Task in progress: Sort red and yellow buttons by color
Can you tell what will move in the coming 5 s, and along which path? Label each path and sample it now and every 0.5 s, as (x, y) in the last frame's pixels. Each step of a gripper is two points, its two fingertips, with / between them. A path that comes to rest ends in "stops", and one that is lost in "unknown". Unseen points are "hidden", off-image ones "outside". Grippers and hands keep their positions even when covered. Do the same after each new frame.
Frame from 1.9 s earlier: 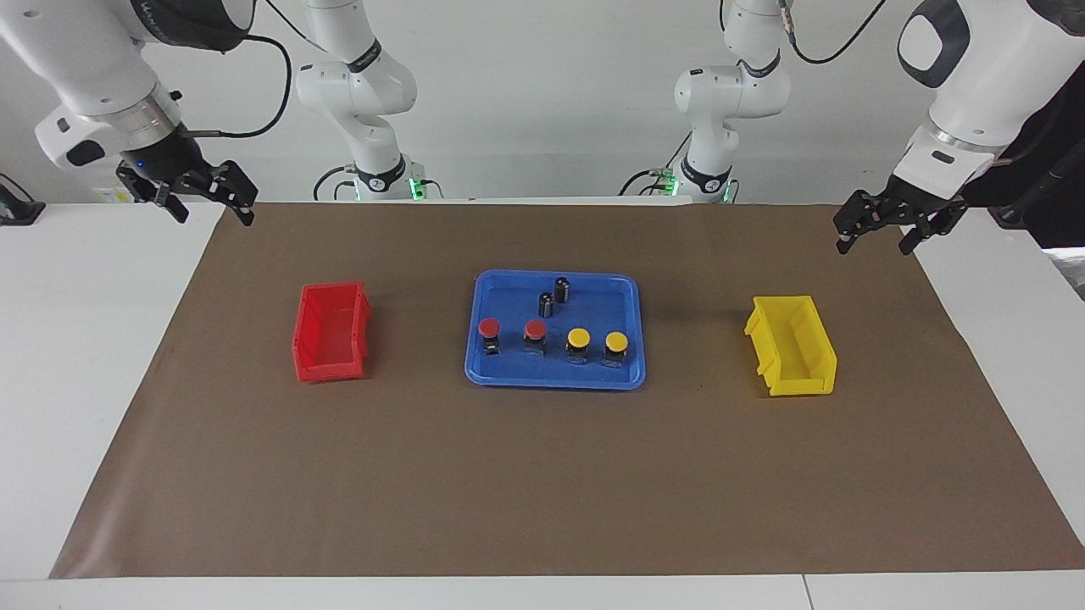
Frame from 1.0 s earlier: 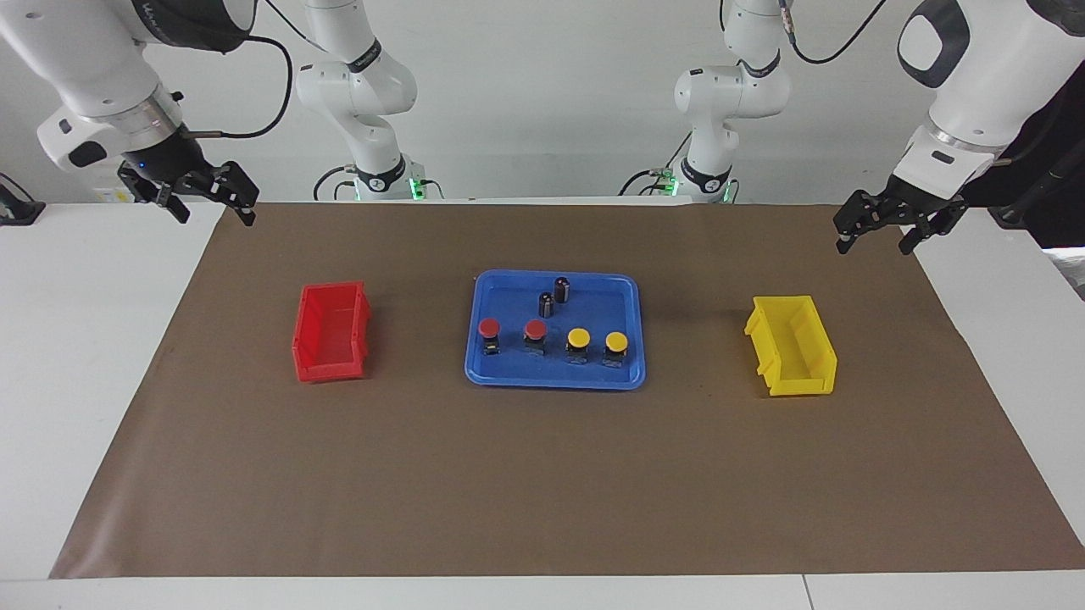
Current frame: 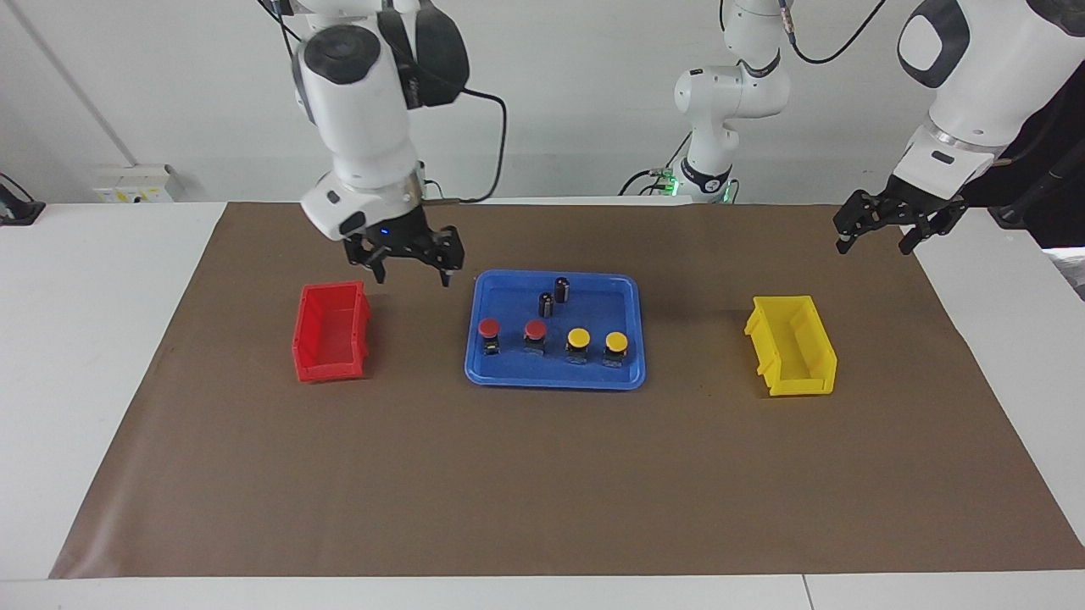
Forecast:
red push button: (490, 336) (490, 336) (490, 336) (490, 336) (489, 334) (485, 329) (401, 303) (333, 296) (326, 306) stops
yellow push button: (615, 349) (615, 349) (615, 349) (615, 349) (615, 349) (615, 349) (615, 349) (615, 349) (615, 349) (653, 344) (733, 335)
robot's left gripper: (845, 249)/(904, 249) (845, 249)/(904, 249) (845, 249)/(904, 249) (845, 249)/(904, 249) (822, 248)/(882, 250) (821, 250)/(879, 251) (678, 310)/(728, 307) (628, 354)/(667, 350) (600, 346)/(638, 343) (610, 347)/(630, 345) (674, 317)/(695, 313)
robot's right gripper: (382, 279)/(442, 282) (450, 328)/(500, 330) (462, 330)/(505, 331) (468, 333)/(507, 332) (472, 337)/(501, 335) (478, 338)/(499, 337) (392, 296)/(416, 294) (298, 295)/(320, 292) (310, 307)/(331, 305) (320, 313)/(340, 311) (319, 314)/(344, 312)

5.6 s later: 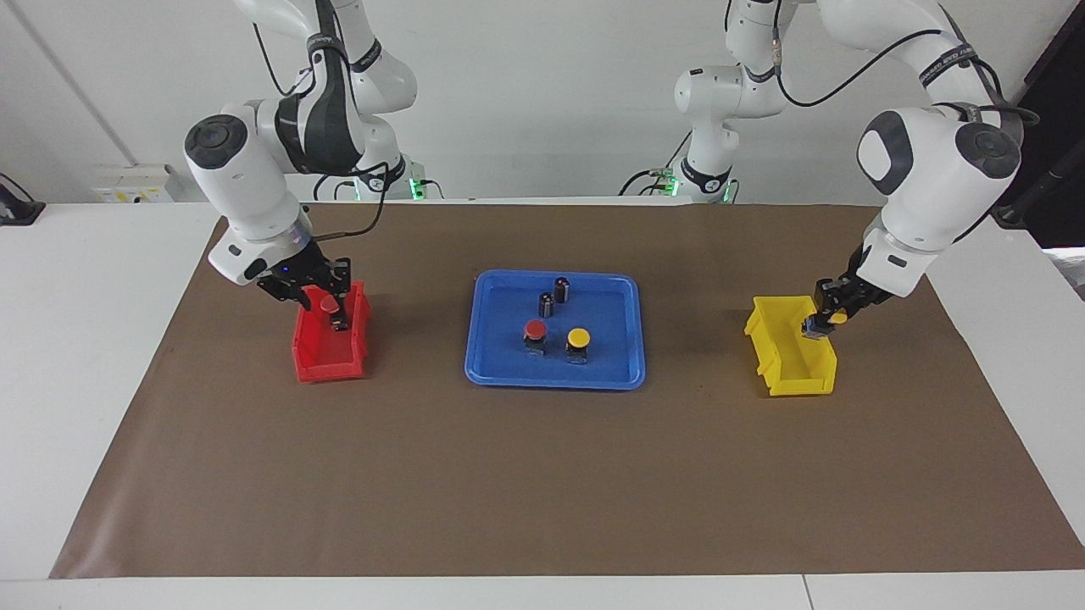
red push button: (534, 337) (534, 337) (534, 337) (534, 337) (534, 337) (534, 337) (532, 337) (507, 334) (385, 319) (307, 319) (320, 332)
yellow push button: (824, 324) (797, 326) stops
yellow push button: (578, 346) (578, 346) (578, 346) (578, 346) (578, 346) (578, 346) (578, 346) (578, 346) (578, 346) (578, 344) (616, 341)
robot's left gripper: (825, 318)/(846, 315) (798, 322)/(818, 319) (789, 327)/(809, 324) (795, 312)/(834, 306) (764, 296)/(812, 291) (679, 314)/(729, 312) (649, 322)/(699, 322) (607, 339)/(656, 339) (563, 340)/(609, 340) (562, 344)/(596, 342) (570, 335)/(590, 333)
robot's right gripper: (311, 307)/(342, 304) (458, 314)/(505, 313) (509, 344)/(551, 345) (515, 344)/(555, 344) (514, 343)/(552, 344) (518, 342)/(547, 342) (522, 342)/(542, 343) (499, 339)/(520, 339) (363, 315)/(388, 314) (293, 323)/(317, 319) (304, 340)/(326, 336)

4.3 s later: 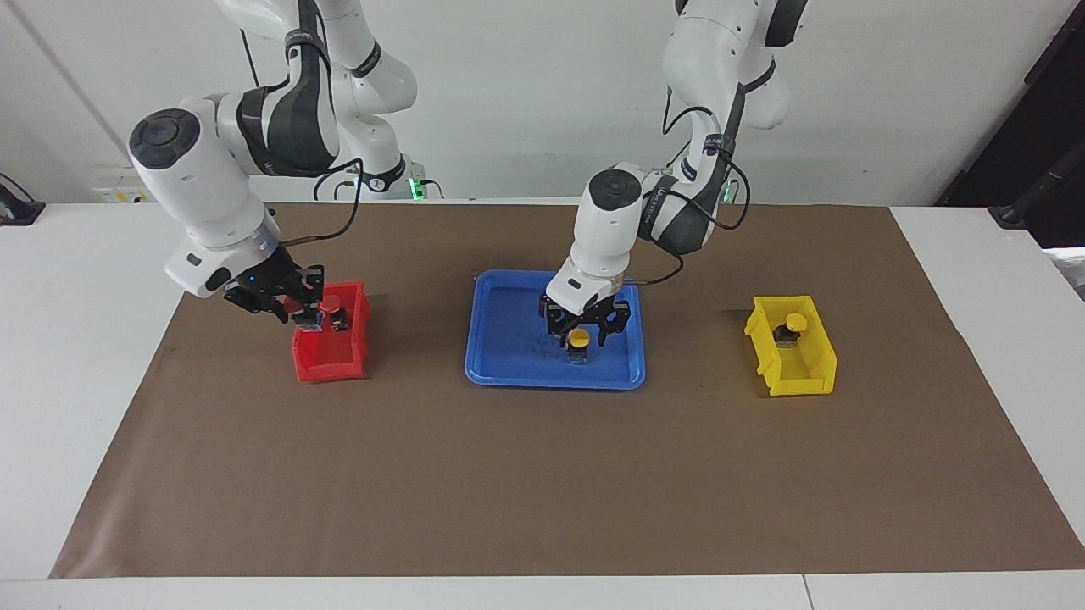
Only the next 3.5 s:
red push button: (302, 313) (317, 331) (325, 334) (331, 337) stops
yellow push button: (578, 346) (582, 341) (685, 342) (801, 351) (813, 355) (812, 360) (805, 363) (804, 364)
robot's left gripper: (560, 345)/(601, 344) (567, 338)/(587, 336) (648, 331)/(669, 326) (801, 346)/(822, 342) (820, 356)/(841, 353) (810, 351)/(831, 349) (797, 357)/(819, 355) (797, 343)/(838, 340)
robot's right gripper: (286, 319)/(311, 315) (304, 338)/(327, 333) (311, 340)/(333, 336) (318, 343)/(340, 339) (304, 339)/(341, 331) (263, 289)/(320, 281) (211, 217)/(271, 217) (192, 218)/(252, 221)

